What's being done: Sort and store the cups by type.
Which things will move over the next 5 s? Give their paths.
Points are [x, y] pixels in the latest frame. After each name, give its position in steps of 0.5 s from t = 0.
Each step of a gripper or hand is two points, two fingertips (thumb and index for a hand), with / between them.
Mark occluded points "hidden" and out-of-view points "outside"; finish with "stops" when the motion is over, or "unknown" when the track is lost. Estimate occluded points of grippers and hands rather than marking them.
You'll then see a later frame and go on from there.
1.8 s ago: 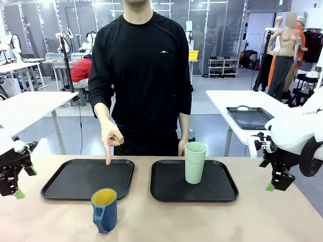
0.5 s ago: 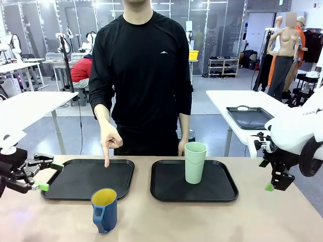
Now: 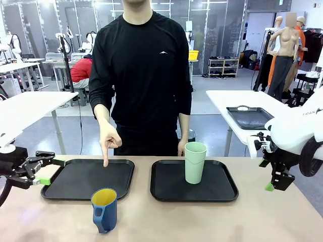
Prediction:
human hand on the left: [119, 145]/[105, 166] [120, 145]/[106, 165] [122, 145]/[109, 166] [123, 144]/[110, 165] [125, 144]/[112, 165] [124, 144]/[111, 164] [123, 144]/[109, 164] stops
robot's left gripper: [50, 182]/[64, 164] [50, 182]/[64, 164] [58, 188]/[71, 169] [76, 191]/[88, 173] [80, 204]/[93, 185] [80, 204]/[93, 185] [89, 205]/[102, 187] [94, 209]/[109, 191] [97, 211]/[113, 192] [95, 216]/[112, 198] [96, 220]/[114, 202]

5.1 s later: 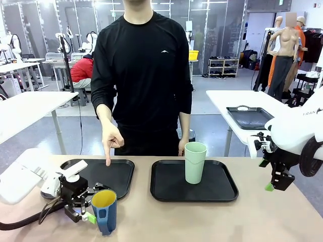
blue mug with yellow interior: [104, 211] [104, 211] [103, 214] [103, 214] [97, 197] [86, 176] [76, 155] [78, 155] [80, 156] [82, 158] [85, 162]
human hand on the left: [121, 145]/[108, 165] [119, 144]/[105, 165] [118, 145]/[105, 165] [120, 138]/[113, 145] [115, 143]/[113, 147] [113, 146]/[112, 150] [113, 148]/[112, 152] stops
robot's left gripper: [97, 221]/[115, 203] [98, 221]/[117, 203] [99, 222]/[116, 208] [106, 218]/[113, 212] [96, 210]/[111, 195] [76, 168]/[89, 154] [76, 159]/[85, 146] [76, 160]/[86, 147] [80, 162]/[87, 150] [83, 162]/[89, 152] [86, 165]/[92, 155]

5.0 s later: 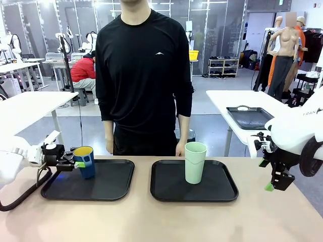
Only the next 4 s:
human hand on the right: [177, 156]/[181, 160] [177, 156]/[181, 160] [179, 156]/[183, 160] [180, 156]/[184, 161] [182, 157]/[186, 162] [187, 158]/[190, 163] [187, 158]/[191, 163] [185, 157]/[189, 162] [184, 157]/[188, 162]
robot's left gripper: [86, 165]/[92, 155] [87, 166]/[93, 157] [86, 167]/[93, 156] [83, 170]/[91, 159] [77, 169]/[84, 159] [64, 167]/[71, 157] [56, 169]/[63, 157] [51, 171]/[59, 159] [52, 171]/[59, 160]

